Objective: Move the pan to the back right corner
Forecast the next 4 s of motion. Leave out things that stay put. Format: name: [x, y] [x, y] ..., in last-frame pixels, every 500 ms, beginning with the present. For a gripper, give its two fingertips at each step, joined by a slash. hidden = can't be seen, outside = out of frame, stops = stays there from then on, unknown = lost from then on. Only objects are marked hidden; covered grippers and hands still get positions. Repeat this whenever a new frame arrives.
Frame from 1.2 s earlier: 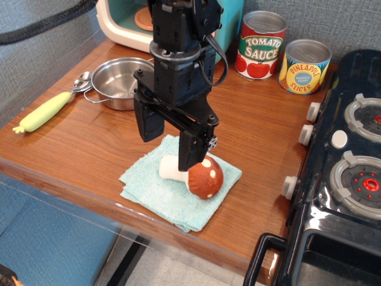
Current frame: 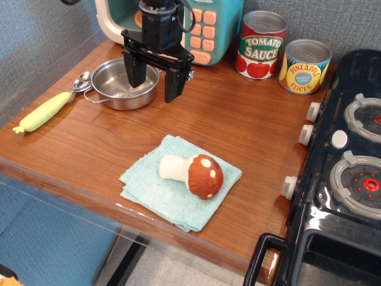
small silver pan: [124, 84] [124, 84] [124, 84] [124, 83] [124, 82] [167, 90] [215, 105] [235, 111] [238, 111]
black robot gripper: [138, 85]/[171, 101] [129, 87]/[162, 102] [127, 88]/[156, 100] [135, 85]/[154, 94] [143, 83]/[152, 87] [191, 95]/[196, 97] [239, 118]/[245, 122] [256, 128]/[267, 135] [256, 129]/[271, 139]

